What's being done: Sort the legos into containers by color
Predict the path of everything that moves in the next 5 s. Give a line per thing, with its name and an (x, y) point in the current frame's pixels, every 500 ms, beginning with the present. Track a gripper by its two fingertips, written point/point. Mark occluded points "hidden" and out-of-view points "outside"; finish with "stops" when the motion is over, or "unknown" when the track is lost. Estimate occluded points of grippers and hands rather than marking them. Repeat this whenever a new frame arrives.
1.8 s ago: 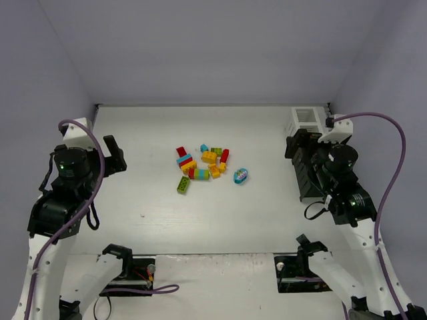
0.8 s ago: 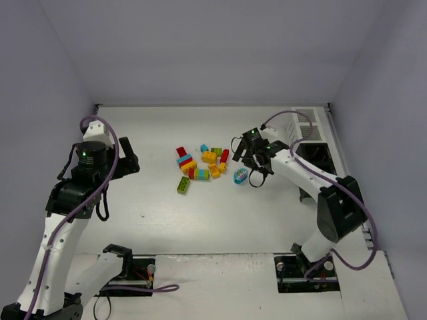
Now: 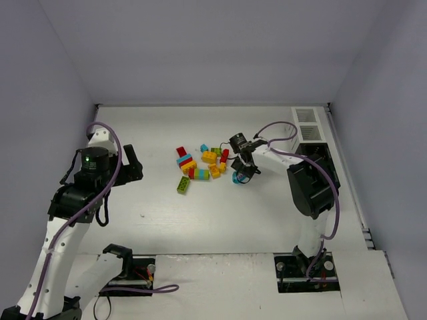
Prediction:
blue oval printed lego: (240, 176) (245, 158) hidden hidden hidden hidden hidden hidden hidden hidden hidden
robot's left gripper: (115, 171)/(141, 166) (114, 176)/(140, 171) (119, 166)/(144, 160) (129, 158)/(153, 152) (132, 156)/(156, 150) (129, 156)/(153, 150) (129, 163)/(153, 158) (126, 170)/(150, 165) stops
robot's right gripper: (238, 171)/(245, 176) (244, 148)/(253, 151) (295, 96)/(305, 98) (308, 98)/(318, 100) (299, 102)/(312, 103) (287, 104)/(300, 103) (209, 126)/(218, 120) (196, 150)/(203, 145) (197, 149)/(206, 143) (199, 150)/(205, 144) (199, 149)/(201, 147)

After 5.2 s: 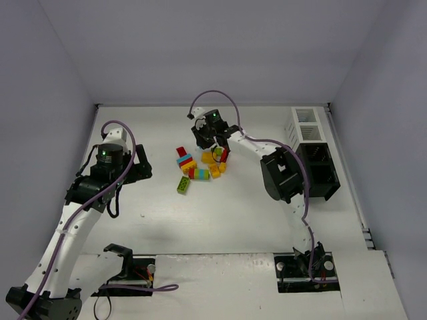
robot's left gripper: (125, 172)/(150, 167) (127, 171)/(151, 166) (131, 169)/(155, 164) (133, 165)/(157, 160) (133, 166)/(157, 161) (127, 172)/(151, 167) (124, 179)/(148, 174) (124, 178)/(149, 173) (130, 171)/(154, 166) stops
robot's right gripper: (198, 144)/(201, 142) (253, 103)/(257, 102) (304, 105)/(308, 106) (297, 116)/(309, 118) (255, 109)/(268, 112) (229, 143)/(241, 147) (224, 156)/(231, 158) (241, 144)/(247, 144) (295, 117)/(300, 118) (310, 120)/(316, 121) (300, 121)/(316, 124)

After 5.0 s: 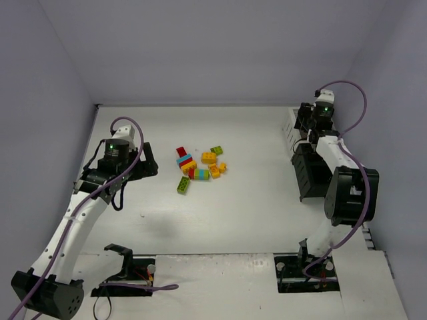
short red lego: (181, 152) (181, 152) (181, 152) (182, 149) (190, 137) (200, 129) (207, 135) (211, 138) (216, 134) hidden hidden
robot's left gripper: (133, 170)/(156, 166) (146, 154)/(168, 147) (170, 152)/(188, 145) (178, 157)/(187, 154) (179, 146)/(185, 147) (196, 132)/(201, 137) (205, 134)/(208, 140) (207, 137)/(211, 143) (203, 132)/(213, 145) (181, 147)/(199, 157) (168, 160)/(189, 166)
robot's right gripper: (300, 121)/(315, 124) (257, 118)/(272, 118) (257, 131)/(272, 132) (259, 138)/(274, 140) (248, 132)/(262, 132) (216, 124)/(228, 122) (205, 132)/(214, 129) (206, 136)/(211, 135) (209, 137)/(212, 136) (284, 115)/(289, 116) (313, 122)/(319, 125)

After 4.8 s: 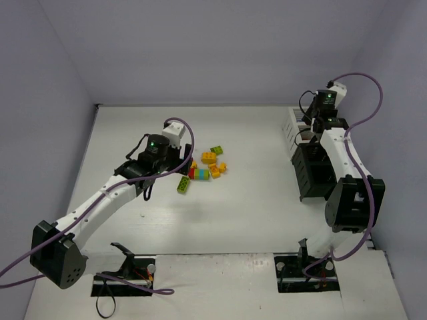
small yellow lego: (222, 167) (222, 167) (222, 167) (223, 168) (224, 168) hidden hidden hidden hidden (310, 160) (310, 160)
robot's left gripper: (171, 156)/(191, 162) (167, 163)/(187, 168) (167, 161)/(188, 165) (165, 164)/(186, 166) (162, 167)/(183, 168) (163, 168)/(184, 169) (167, 164)/(187, 165) (169, 165)/(189, 166) (168, 165)/(189, 166) (164, 165)/(185, 166) (161, 167)/(182, 168)
robot's right gripper: (309, 117)/(314, 119) (306, 126)/(318, 132) (263, 122)/(273, 125) (219, 156)/(231, 156) (221, 168)/(228, 169) (247, 151)/(252, 152) (315, 147)/(320, 150) (310, 143)/(325, 152) (246, 139)/(261, 137) (213, 173)/(224, 167) (210, 175)/(216, 171)

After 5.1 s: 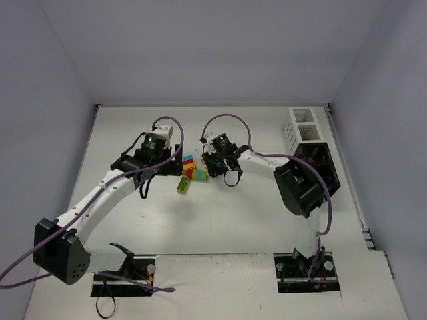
stepped yellow lego: (213, 171) hidden hidden hidden hidden hidden (314, 161) hidden hidden hidden hidden
wide yellow lego: (209, 158) (209, 158) (209, 158) (209, 158) (209, 158) (209, 158) (211, 156) (218, 150) hidden hidden hidden
robot's left gripper: (161, 167)/(182, 168) (161, 167)/(182, 168) (162, 168)/(183, 169) (163, 167)/(184, 169) (163, 167)/(184, 168) (157, 167)/(179, 169) (153, 170)/(174, 172) (154, 170)/(175, 172) (162, 167)/(182, 169) stops
robot's right gripper: (211, 174)/(216, 170) (269, 136)/(277, 136) (313, 148)/(320, 151) (306, 145)/(320, 152) (232, 144)/(247, 139) (205, 157)/(214, 146) (206, 164)/(212, 154) (215, 157)/(220, 151) (294, 137)/(302, 138) (315, 146)/(325, 151) (290, 135)/(307, 140)

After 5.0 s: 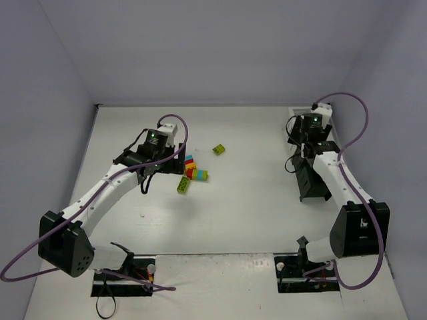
small green lego: (219, 149) (219, 149) (219, 149) hidden hidden hidden hidden hidden hidden (318, 181) (318, 181)
robot's left gripper: (164, 165)/(184, 167) (160, 166)/(181, 168) (153, 171)/(175, 172) (151, 171)/(173, 173) (156, 170)/(177, 172) (163, 161)/(184, 164) (164, 162)/(185, 164) (164, 161)/(184, 164) (150, 163)/(172, 164) (139, 171)/(162, 170) (138, 174)/(161, 174)
robot's right gripper: (295, 137)/(311, 142) (226, 141)/(244, 135) (212, 151)/(227, 143) (215, 152)/(223, 147) (260, 137)/(271, 134) (313, 151)/(324, 156) (314, 163)/(328, 172) (288, 155)/(305, 161) (208, 168)/(223, 167) (175, 181)/(191, 180) (181, 182)/(188, 182)

